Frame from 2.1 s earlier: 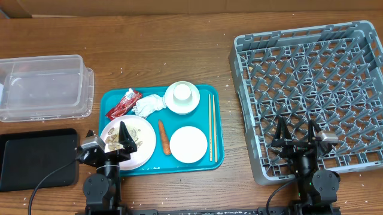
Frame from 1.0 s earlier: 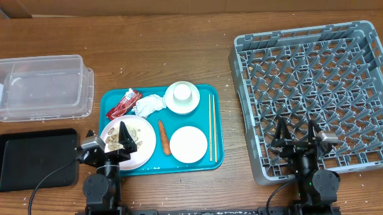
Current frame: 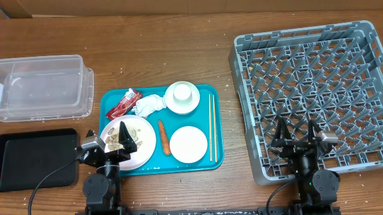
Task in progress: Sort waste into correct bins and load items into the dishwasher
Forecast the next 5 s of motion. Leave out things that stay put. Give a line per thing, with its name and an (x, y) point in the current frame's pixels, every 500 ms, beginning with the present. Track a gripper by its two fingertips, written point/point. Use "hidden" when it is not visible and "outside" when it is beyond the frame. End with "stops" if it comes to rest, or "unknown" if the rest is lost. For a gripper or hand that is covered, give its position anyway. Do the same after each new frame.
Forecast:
robot's left gripper: (92, 131)/(122, 123) (100, 126)/(127, 120) (105, 115)/(129, 119) (102, 75)/(138, 76) (124, 86)/(154, 78) (126, 104)/(160, 99) (127, 120)/(154, 112) (138, 129)/(159, 120) (143, 127)/(161, 119) (146, 124)/(160, 117) (145, 128)/(155, 123)

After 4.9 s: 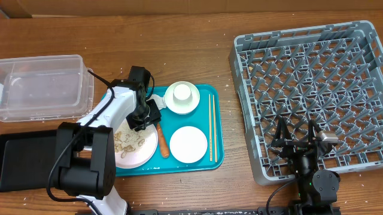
large pale pink plate: (130, 141) (126, 143) (121, 143) (116, 144) (109, 137) (102, 131) (83, 129) (61, 133) (45, 143) (36, 147) (28, 143)
rice and peanut scraps: (126, 141) (124, 143) (118, 143) (113, 143) (106, 136) (99, 130) (81, 128) (58, 132) (39, 147) (38, 163) (39, 169)
orange carrot: (162, 140) (161, 142) (158, 142) (154, 143) (153, 144) stops
teal tray: (161, 130) (161, 130) (156, 131) (152, 131) stops
small pale pink bowl: (189, 145) (188, 145) (184, 147) (179, 150) stops
pair of wooden chopsticks: (212, 128) (212, 128) (209, 132) (205, 136) stops
robot's left gripper: (146, 127)/(156, 122) (147, 128)/(150, 126) (146, 127)/(146, 127) (141, 133)/(141, 133) (134, 130)/(134, 130) (129, 120)/(129, 120) (111, 113)/(111, 113) (82, 111)/(82, 111) (55, 117)/(55, 117) (30, 124)/(30, 123) (10, 124)/(10, 124)

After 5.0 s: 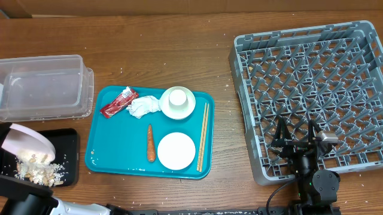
large pale pink plate: (28, 143) (26, 134) (25, 131) (28, 126) (48, 134) (74, 127) (95, 130) (105, 140) (114, 142) (117, 142) (117, 142)
robot's left gripper: (10, 124)/(10, 124) (4, 117)/(4, 117) (3, 118)/(3, 118) (3, 113)/(3, 113) (27, 119)/(27, 119) (93, 108)/(93, 108) (126, 109)/(126, 108) (133, 127)/(133, 127) (132, 135)/(140, 133) (144, 133)/(151, 131) (147, 142)/(154, 140)

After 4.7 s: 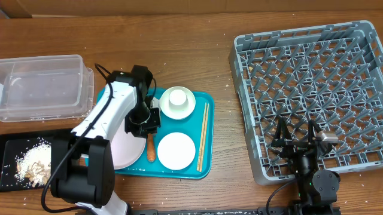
orange carrot: (151, 144) (151, 144) (151, 144) (150, 138) (150, 127) (149, 117) (73, 113) (21, 145) (45, 154) stops
robot's left gripper: (149, 137)/(155, 136) (147, 144)/(154, 143) (147, 146)/(155, 145) (146, 148)/(156, 147) (151, 146)/(155, 145) (153, 124)/(157, 124) (66, 115)/(71, 112) (15, 148)/(17, 143) (43, 158)/(45, 153) (41, 159)/(46, 151) (28, 139)/(33, 130)

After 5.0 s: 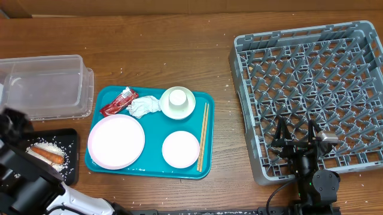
crumpled white napkin: (144, 106) (144, 106) (144, 106) (145, 107) (124, 69) (95, 72) (65, 88) (53, 95) stops
red snack wrapper: (119, 102) (119, 102) (119, 102) (118, 104) (118, 105) (119, 105) (119, 105) (118, 105) (116, 105) (107, 103) hidden
robot's left gripper: (28, 139)/(33, 130) (98, 74)/(123, 62) (127, 93)/(143, 94) (143, 104)/(144, 104) (127, 66)/(127, 66) (28, 75)/(43, 66) (94, 72)/(112, 64) (119, 104)/(137, 102) (119, 104)/(138, 105) (122, 103)/(122, 103) (103, 41)/(103, 41)

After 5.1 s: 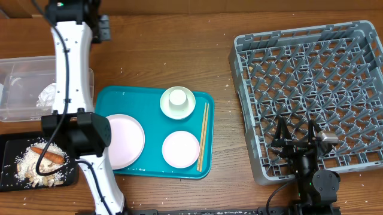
robot's left gripper: (89, 38)/(90, 38) (13, 73)/(36, 49) (67, 72)/(86, 49) (105, 65)/(134, 54) (106, 64)/(135, 53) (109, 64)/(137, 53) (90, 68)/(115, 51) (64, 70)/(88, 50) (60, 70)/(84, 51) stops
robot's right gripper: (281, 118)/(309, 120) (281, 118)/(309, 120) (281, 118)/(309, 120) (281, 118)/(309, 120) (281, 118)/(309, 120) (278, 118)/(303, 115) (278, 134)/(280, 118) (296, 106)/(309, 91) (206, 42)/(233, 37) (166, 88)/(192, 79) (163, 100)/(188, 88)

